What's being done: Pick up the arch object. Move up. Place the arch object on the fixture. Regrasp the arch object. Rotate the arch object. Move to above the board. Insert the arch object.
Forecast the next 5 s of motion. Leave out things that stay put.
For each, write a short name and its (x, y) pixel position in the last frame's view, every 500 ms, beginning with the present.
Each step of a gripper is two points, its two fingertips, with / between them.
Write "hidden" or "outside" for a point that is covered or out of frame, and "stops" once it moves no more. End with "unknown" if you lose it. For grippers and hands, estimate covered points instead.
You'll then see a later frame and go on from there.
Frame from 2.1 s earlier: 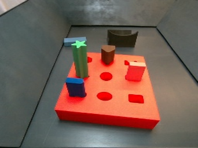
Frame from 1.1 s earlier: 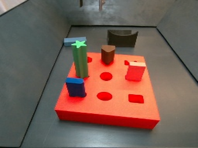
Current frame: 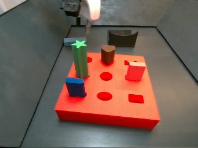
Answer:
light blue arch block: (75, 42) (75, 42) (75, 42) (75, 42) (75, 42) (75, 35) (75, 29) (74, 19) (73, 9) (75, 1) (83, 0)
gripper: (88, 33)/(80, 26) (81, 43)/(74, 35) (81, 47)/(74, 39) (78, 45)/(75, 41) (79, 44)/(75, 40) (79, 41)/(76, 38) (78, 32)/(75, 29) (78, 23)/(75, 21) (77, 11)/(73, 9) (79, 3)/(74, 1) outside

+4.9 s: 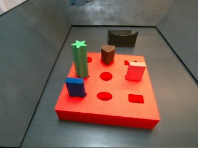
light blue arch block: (81, 0) (93, 0) (105, 1) (114, 2) (120, 2) (123, 6) (123, 16) (123, 26) (123, 32) stops
gripper: (89, 0)/outside outside outside (119, 3)/(109, 4) (125, 4)/(115, 4) (131, 4)/(121, 4) (129, 19)/(120, 19) (128, 33)/(120, 33) (133, 33)/(115, 33) (136, 21)/(117, 21) (140, 7)/(119, 7)

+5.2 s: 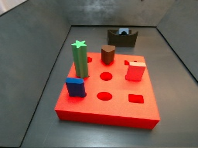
light blue arch block: (123, 32) (123, 32) (123, 32) (123, 32) (123, 32) (123, 32) (123, 32) hidden hidden hidden (110, 13)
gripper: (142, 1)/outside (142, 1)/outside (141, 1)/outside outside outside outside (136, 1)/(115, 0) (133, 17)/(113, 17) (131, 28)/(113, 28) (126, 33)/(118, 33) (118, 21)/(110, 21)

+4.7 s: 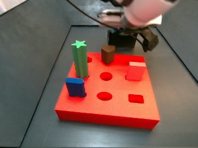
light blue arch block: hidden (110, 13) (97, 0) hidden (93, 0) (90, 0) (88, 0) stops
gripper: (123, 30)/(115, 30) (114, 15)/(106, 15) outside outside outside outside outside outside outside outside outside

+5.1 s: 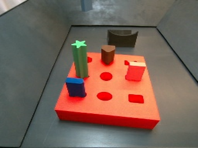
light blue arch block: (86, 0) (87, 0) (87, 5) (87, 11) (87, 17) (87, 28) (87, 31) (87, 33) stops
gripper: outside outside outside outside (83, 13)/(92, 13) (84, 26)/(92, 26) (84, 31)/(93, 31) (79, 30)/(98, 30) (78, 17)/(98, 17) (77, 17)/(97, 15) (78, 18)/(95, 14)

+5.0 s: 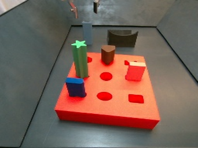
light blue arch block: (88, 33) (88, 33) (88, 33) (88, 33) (88, 33) (88, 33) (88, 33) (88, 33) (87, 33) (87, 33) (87, 27)
gripper: (78, 18)/(95, 14) (81, 19)/(93, 13) (84, 20)/(90, 12) (88, 20)/(87, 12) (91, 19)/(83, 13) (94, 19)/(81, 13) (96, 18)/(78, 14) (97, 16)/(77, 16) (96, 20)/(77, 20) (96, 31)/(78, 31) (92, 29)/(84, 29)

